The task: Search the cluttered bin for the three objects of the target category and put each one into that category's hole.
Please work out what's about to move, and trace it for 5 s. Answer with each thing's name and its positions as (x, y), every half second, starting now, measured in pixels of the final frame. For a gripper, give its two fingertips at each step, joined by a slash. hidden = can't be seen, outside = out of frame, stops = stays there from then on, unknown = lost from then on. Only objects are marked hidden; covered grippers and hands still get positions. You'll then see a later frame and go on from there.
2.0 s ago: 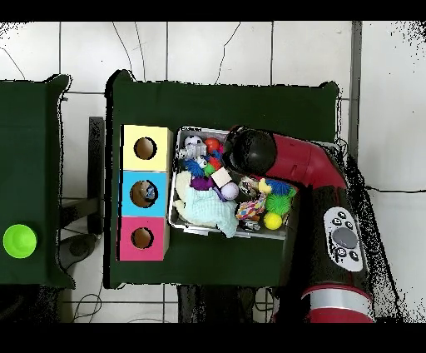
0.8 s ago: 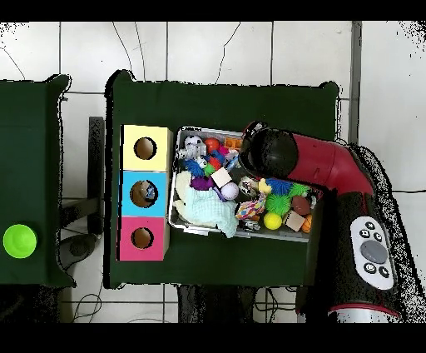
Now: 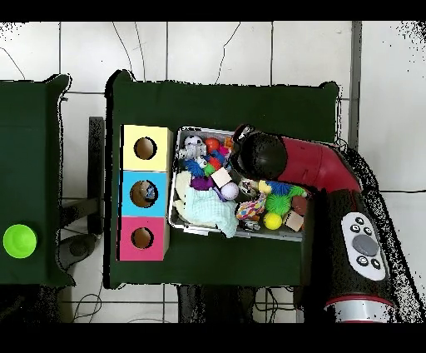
gripper: (249, 134)/(261, 142) (242, 134)/(253, 142) (239, 136)/(251, 143) (235, 138)/(246, 144) (231, 142)/(242, 148) (226, 143)/(236, 149) (223, 142)/(234, 148) (226, 138)/(238, 144) (232, 141)/(243, 147) (229, 143)/(240, 149) (221, 150)/(232, 156)

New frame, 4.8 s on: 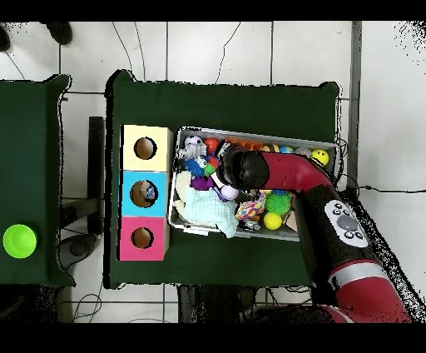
gripper: (225, 147)/(236, 152) (218, 152)/(229, 158) (215, 150)/(226, 156) (215, 151)/(225, 156) (221, 154)/(231, 159) (244, 160)/(255, 167) (246, 160)/(257, 167) (241, 161)/(252, 168) (237, 164)/(248, 170) (232, 170)/(243, 176) (231, 171)/(242, 176)

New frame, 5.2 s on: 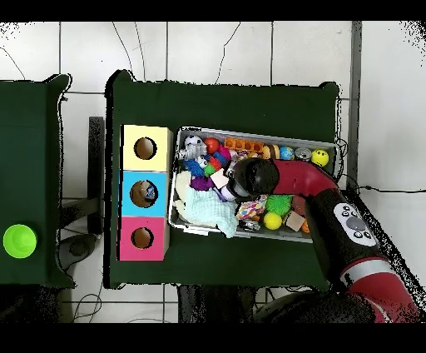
blue and white crumpled paper: (236, 163) (236, 163) (236, 163) (236, 163) (236, 163) (236, 162) (236, 161) (237, 161) (237, 159) (234, 156) (225, 154)
gripper: (230, 171)/(241, 176) (233, 171)/(237, 172) (234, 170)/(237, 172) (234, 170)/(237, 172) (235, 170)/(238, 172) (236, 173)/(238, 174) (238, 171)/(240, 172) (240, 169)/(242, 170) (239, 164)/(242, 165) (237, 157)/(239, 158) (225, 156)/(228, 158)

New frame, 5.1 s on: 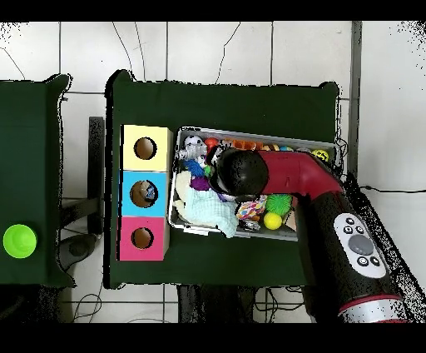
blue and white crumpled paper: (224, 154) (208, 159) (199, 172) (194, 191) (186, 208) (176, 213) (167, 212) (161, 200) (155, 190) (155, 180) hidden
gripper: (223, 157)/(226, 158) (205, 161)/(208, 162) (196, 179)/(199, 180) (194, 201)/(197, 202) (189, 215)/(192, 216) (182, 213)/(185, 214) (172, 215)/(175, 216) (161, 206)/(164, 207) (152, 197)/(156, 198) (153, 188)/(156, 189) (154, 182)/(157, 184)

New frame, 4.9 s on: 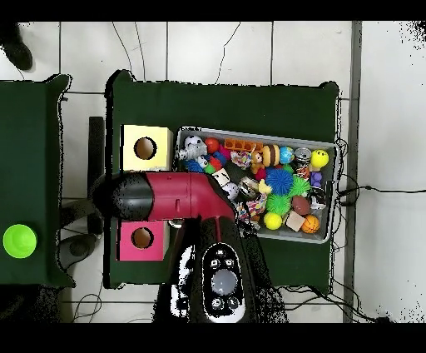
blue and white crumpled paper: hidden hidden hidden hidden (140, 184) hidden hidden hidden (146, 191) stops
gripper: (154, 182)/(157, 184) (149, 185)/(152, 187) (139, 189)/(142, 191) (136, 193)/(139, 194) (139, 191)/(142, 192) (134, 189)/(148, 195) (139, 191)/(152, 197) (151, 190)/(164, 197) (190, 177)/(201, 187) (234, 174)/(243, 183) (233, 182)/(242, 190)

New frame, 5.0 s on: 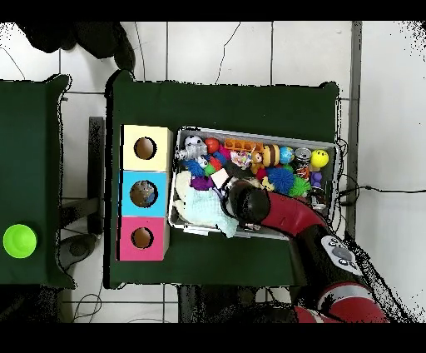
wooden cube: (221, 177) (221, 172) (224, 170) (229, 169) (237, 171) (240, 172) stops
multicoloured crumpled paper: (241, 159) (241, 159) (241, 159) (241, 159) (243, 158) (243, 158) (243, 158) (243, 159) (245, 162) (254, 165) (257, 160)
gripper: (233, 183)/(242, 191) (234, 173)/(243, 180) (235, 166)/(244, 173) (240, 159)/(249, 166) (247, 162)/(256, 169) (247, 163)/(256, 170) (253, 169)/(253, 169) (253, 169)/(253, 169) (255, 174)/(255, 174) (267, 180)/(267, 180) (271, 172)/(271, 172)

